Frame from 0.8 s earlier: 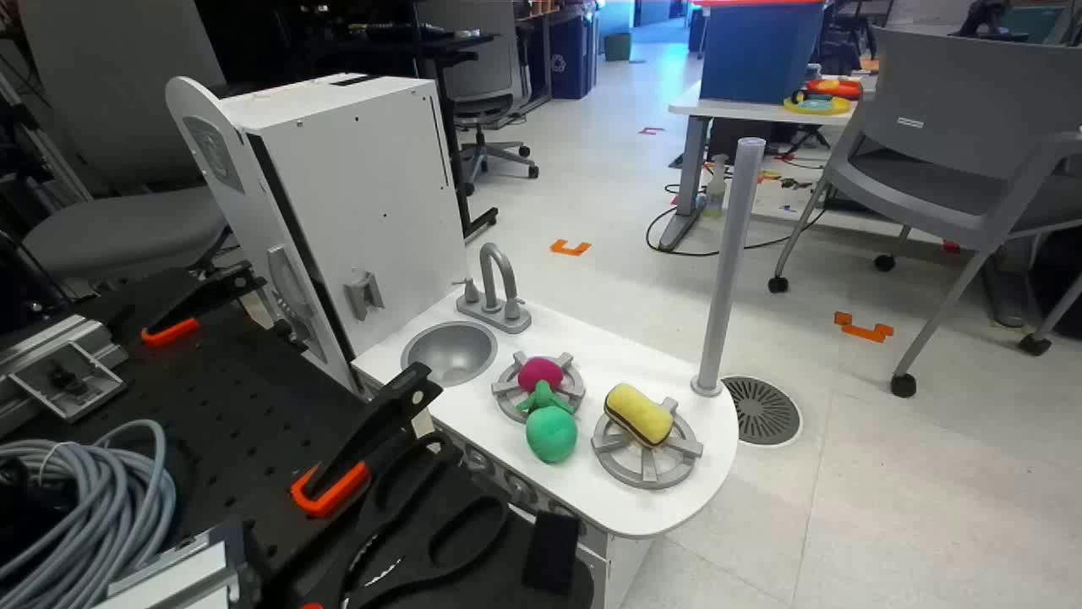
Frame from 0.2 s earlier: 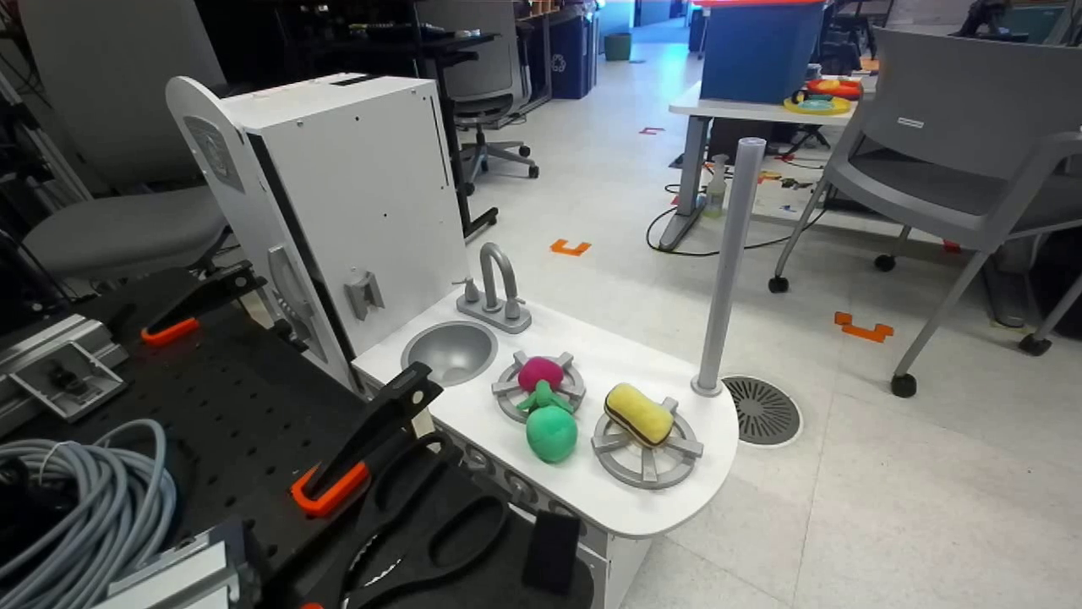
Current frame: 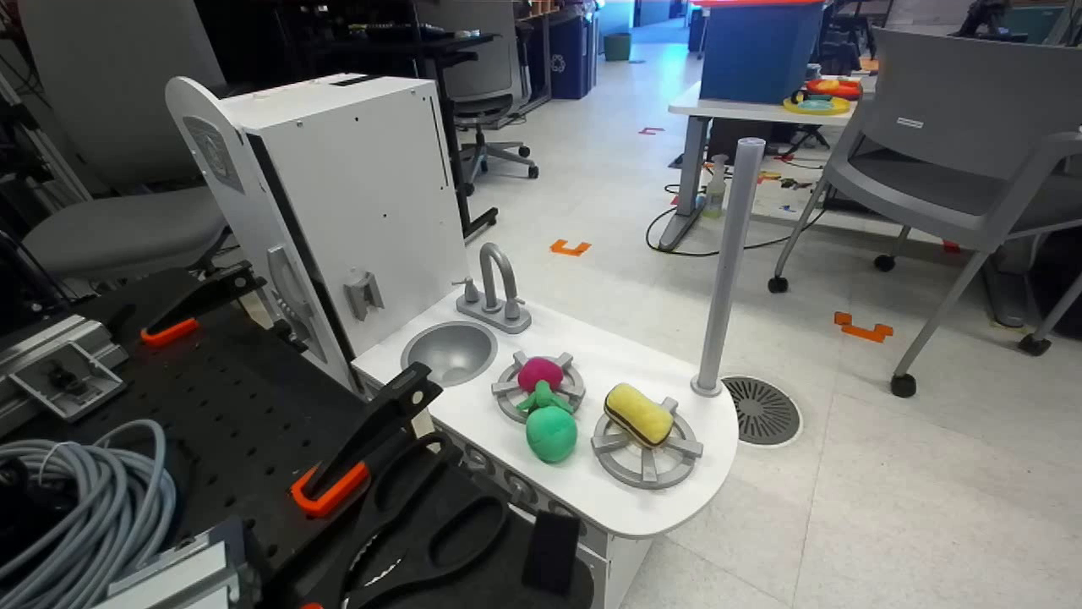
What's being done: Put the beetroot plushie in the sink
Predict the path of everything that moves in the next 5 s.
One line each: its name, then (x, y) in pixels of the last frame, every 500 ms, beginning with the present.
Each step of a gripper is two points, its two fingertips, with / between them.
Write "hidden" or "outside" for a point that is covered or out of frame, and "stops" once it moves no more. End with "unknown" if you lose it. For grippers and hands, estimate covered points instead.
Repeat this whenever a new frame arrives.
beetroot plushie: (543, 384) (543, 384) (543, 384) (543, 384) (542, 381) (537, 376) (509, 361) (461, 346) (461, 360) (469, 368) (461, 363)
gripper: outside/(431, 1) (568, 269)/(495, 254) (542, 342)/(484, 320) (561, 377)/(507, 357) (571, 387)/(522, 372) (553, 389)/(529, 382) (514, 370)/(505, 368) (458, 351)/(448, 349) (468, 378)/(458, 376) (472, 379)/(463, 379) (458, 371)/(450, 371)

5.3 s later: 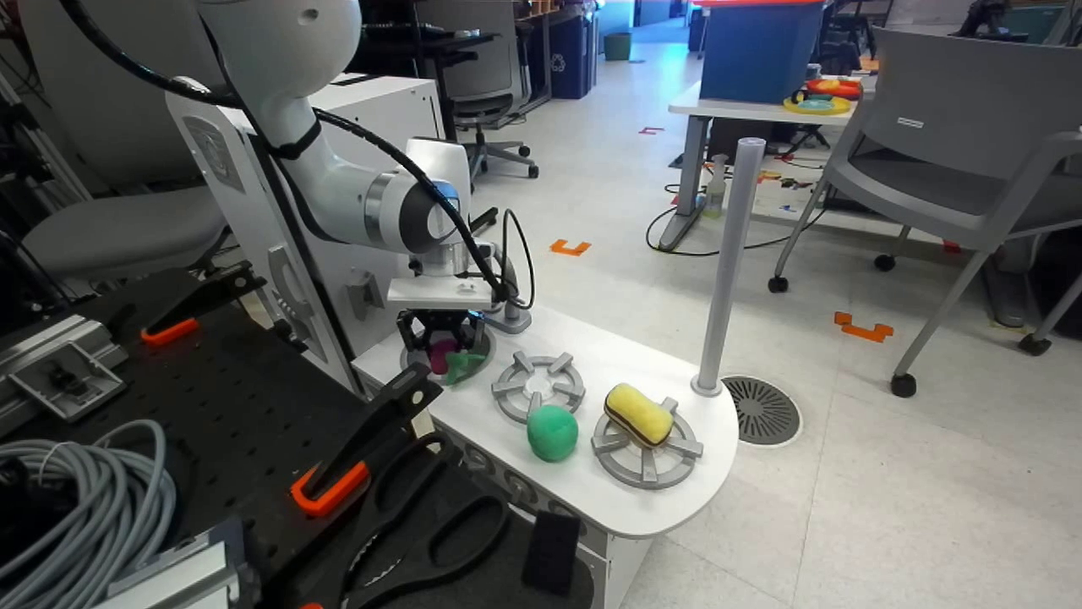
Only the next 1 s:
gripper: (452, 367)/(435, 368) (473, 366)/(429, 367) (473, 373)/(421, 371)

